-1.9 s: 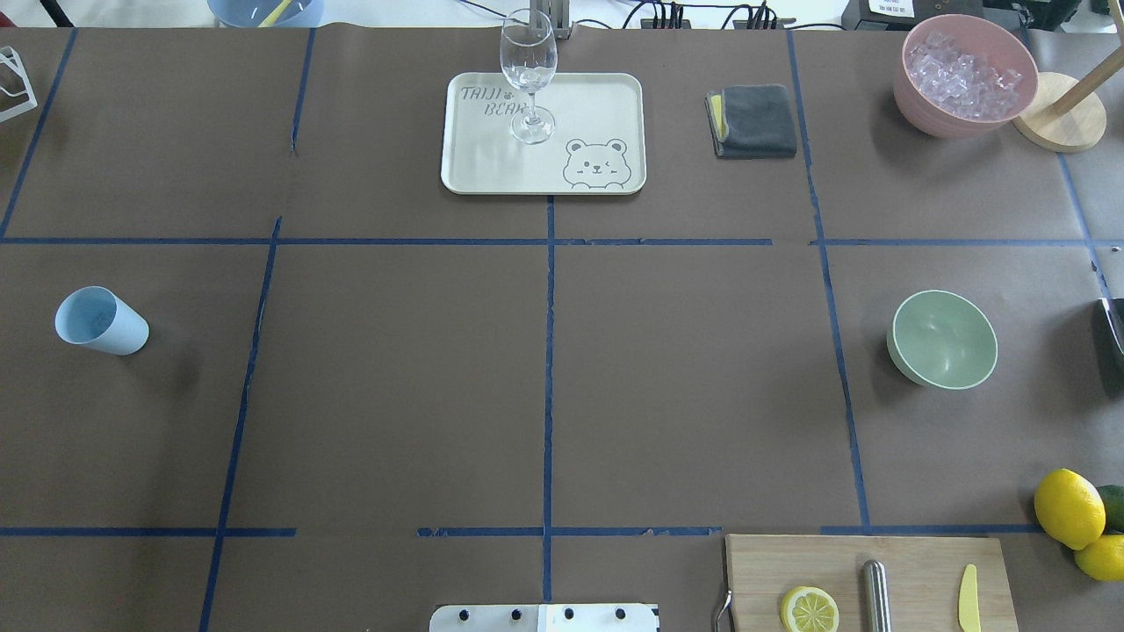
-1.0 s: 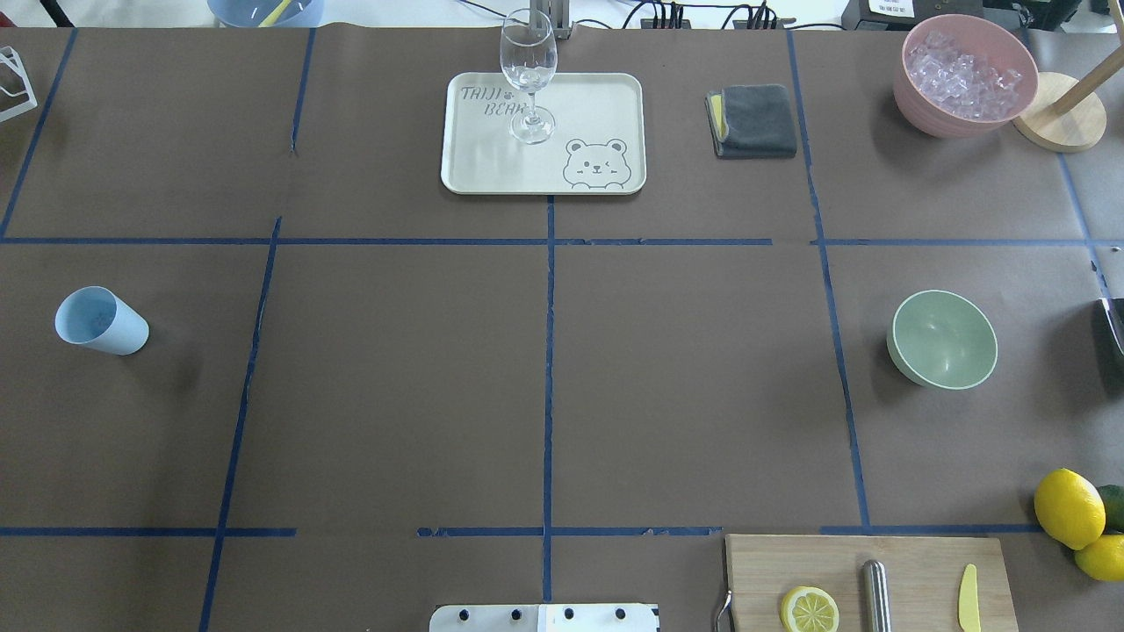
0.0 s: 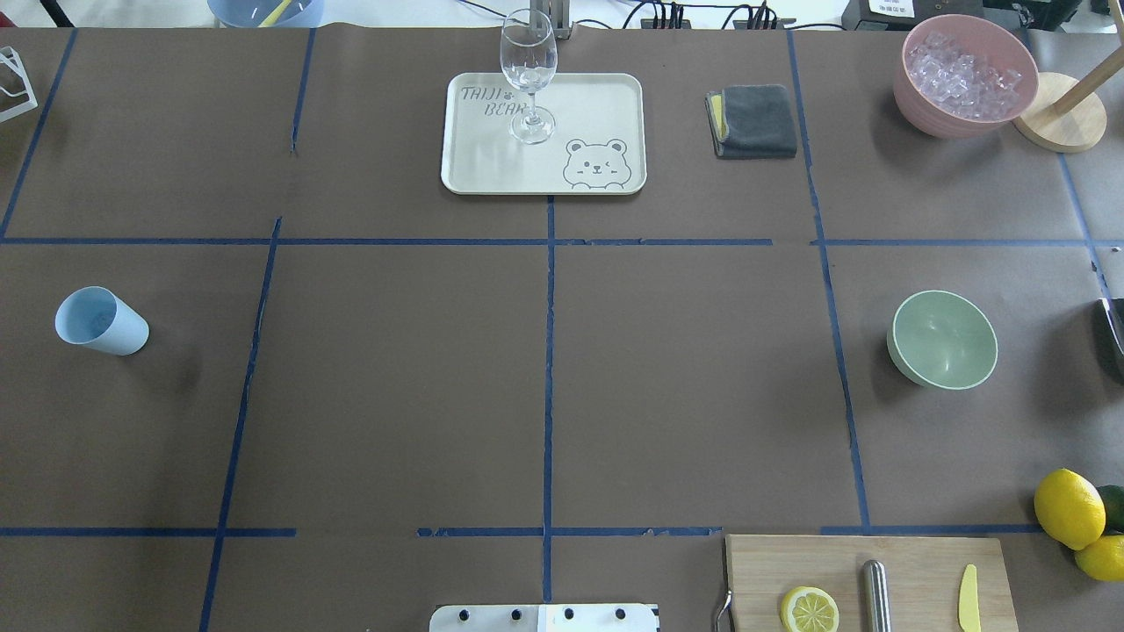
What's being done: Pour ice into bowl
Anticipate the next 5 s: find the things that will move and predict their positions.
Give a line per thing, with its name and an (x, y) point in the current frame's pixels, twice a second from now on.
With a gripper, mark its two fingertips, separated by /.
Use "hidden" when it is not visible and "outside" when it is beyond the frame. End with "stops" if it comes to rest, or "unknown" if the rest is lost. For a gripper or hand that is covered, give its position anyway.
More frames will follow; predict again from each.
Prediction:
green bowl: (941, 341) (941, 341) (941, 341) (941, 341) (914, 333) (783, 290) (599, 277) (522, 298) (446, 319) (390, 334) (391, 334)
robot's right gripper: outside (1040, 307)/(1086, 282) (960, 325)/(1005, 302) (948, 331)/(979, 315) (944, 316)/(947, 315) (813, 275)/(815, 274) (627, 274)/(630, 274) (492, 305)/(495, 305) (440, 328)/(443, 328) (422, 316)/(458, 317) (510, 216)/(578, 213)

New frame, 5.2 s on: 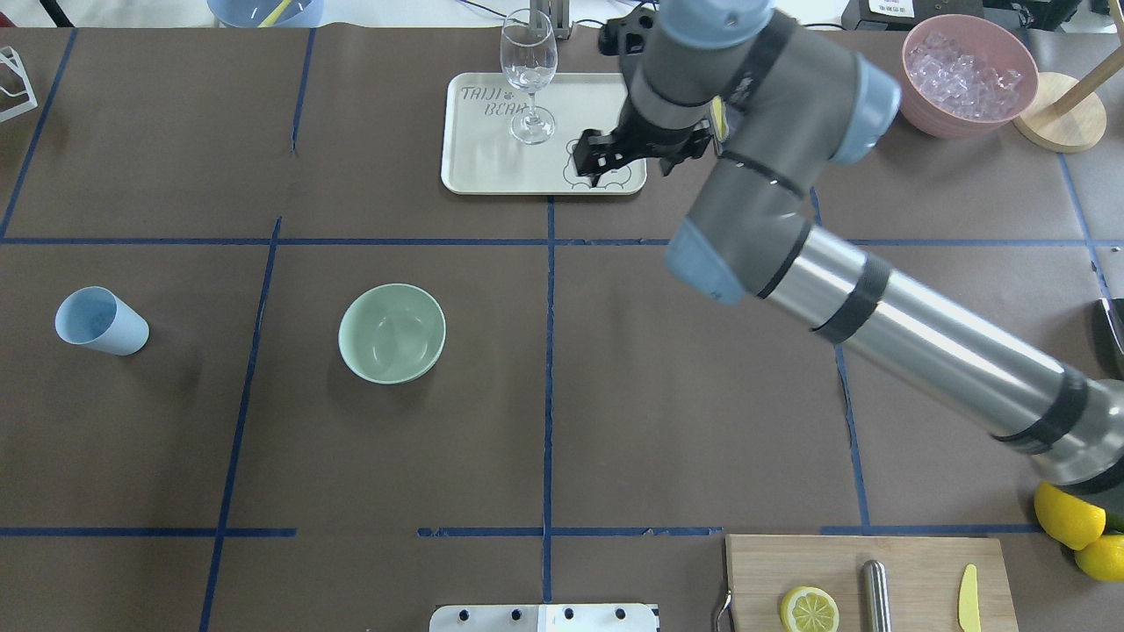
robot's left gripper: outside outside outside outside outside outside outside/(60, 329) (44, 338)/(110, 346) (68, 337)/(134, 342) (80, 332)/(144, 335) (70, 316)/(135, 317)
robot's right gripper: (591, 183)/(657, 173) (895, 119)/(950, 95) outside outside outside outside outside stops

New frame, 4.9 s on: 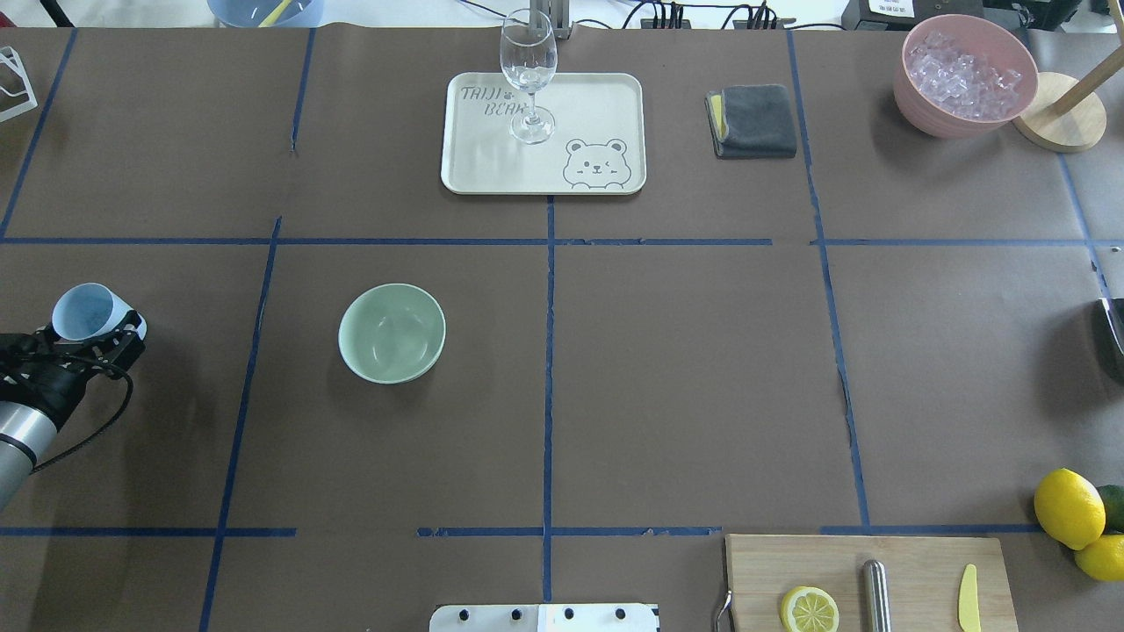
light blue cup: (98, 318) (103, 311) (110, 304) (149, 289) (219, 273) (277, 261) (306, 262) (318, 273) (329, 283) (337, 289) (339, 290)
clear ice cubes: hidden hidden hidden hidden (244, 272) (276, 265) (310, 268) (330, 284) (351, 300) (383, 328) (400, 342)
robot's left gripper: (67, 318)/(133, 319) (88, 313)/(151, 313) (105, 306)/(151, 306) (137, 286)/(184, 296) (195, 257)/(244, 281) (259, 246)/(302, 275) (283, 235)/(314, 270) (296, 239)/(313, 275) (320, 253)/(324, 286) (335, 260)/(332, 290) (338, 261)/(332, 291)

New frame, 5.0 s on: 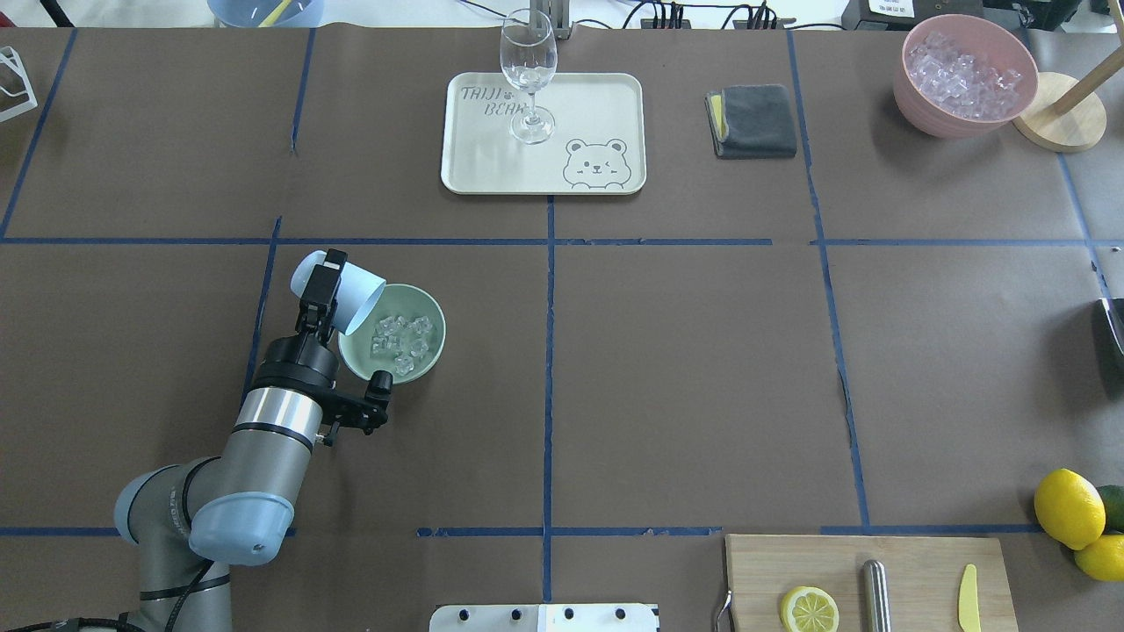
light blue cup: (339, 290) (339, 288) (337, 285) (334, 281) (332, 278) (342, 277) (340, 278) (325, 279) (310, 280) (200, 268) (85, 264)
robot's left gripper: (338, 261)/(332, 291) (338, 260)/(330, 289) (342, 259)/(328, 286) (339, 251)/(332, 280) (314, 241)/(336, 274) (320, 257)/(371, 287) (354, 258)/(406, 276) (338, 261)/(388, 276) (312, 278)/(352, 287) (164, 258)/(208, 264) (84, 261)/(132, 265)

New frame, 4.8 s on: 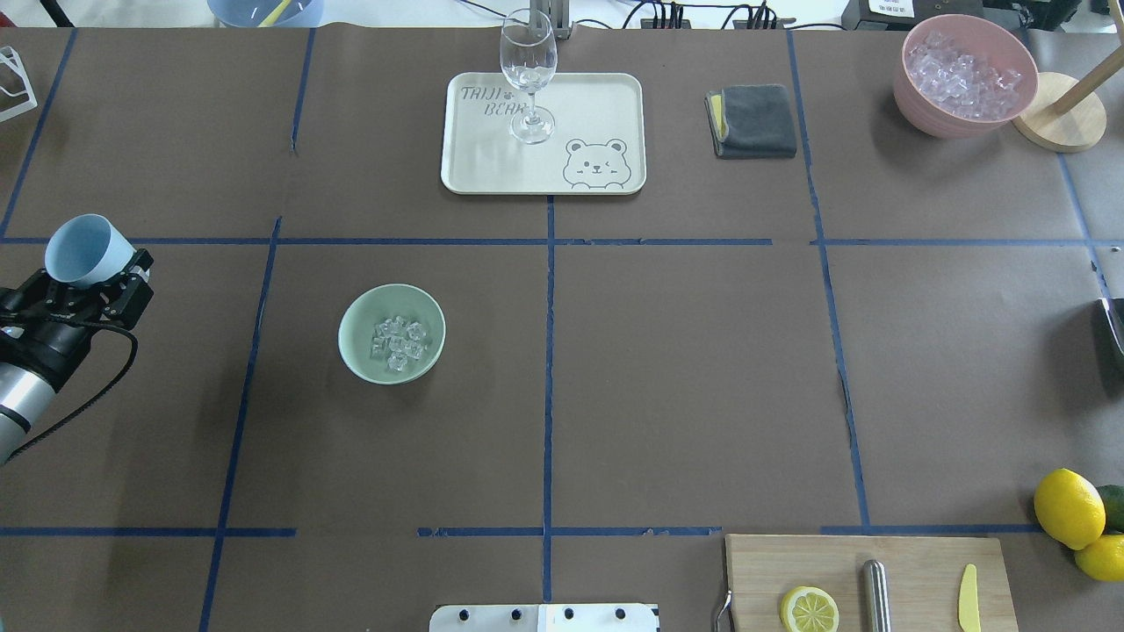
light blue cup: (97, 255) (75, 274) (71, 283) (80, 291) (89, 298) (95, 304) (101, 310) stops
robot's left gripper: (105, 252)/(153, 258) (76, 274)/(123, 276) (71, 282)/(117, 282) (73, 284)/(118, 283) (88, 297)/(132, 298) (78, 304)/(139, 306) (76, 296)/(140, 307) (23, 228)/(94, 250) outside outside outside

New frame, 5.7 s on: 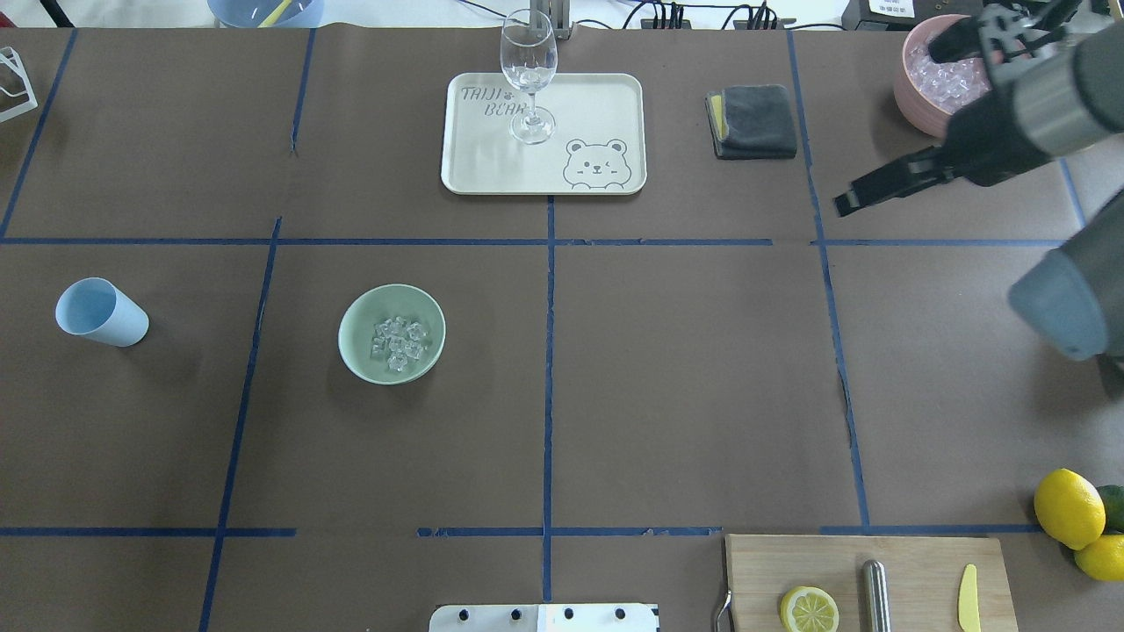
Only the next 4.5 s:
green bowl: (392, 334) (392, 334) (392, 334) (392, 334) (390, 336) (404, 321) (452, 263) (641, 251) (807, 281) (929, 327)
clear ice cubes: (400, 342) (400, 342) (400, 342) (400, 342) (399, 345) (408, 335) (453, 282) (633, 270) (791, 299) (908, 342)
robot's right gripper: (777, 218)/(835, 203) (569, 270)/(643, 259) (422, 294)/(495, 292) (417, 323)/(473, 320) (434, 341)/(456, 340) (424, 333)/(427, 333) (479, 271)/(483, 271) (679, 234)/(682, 233) (891, 273)/(893, 272) (967, 317)/(970, 316)

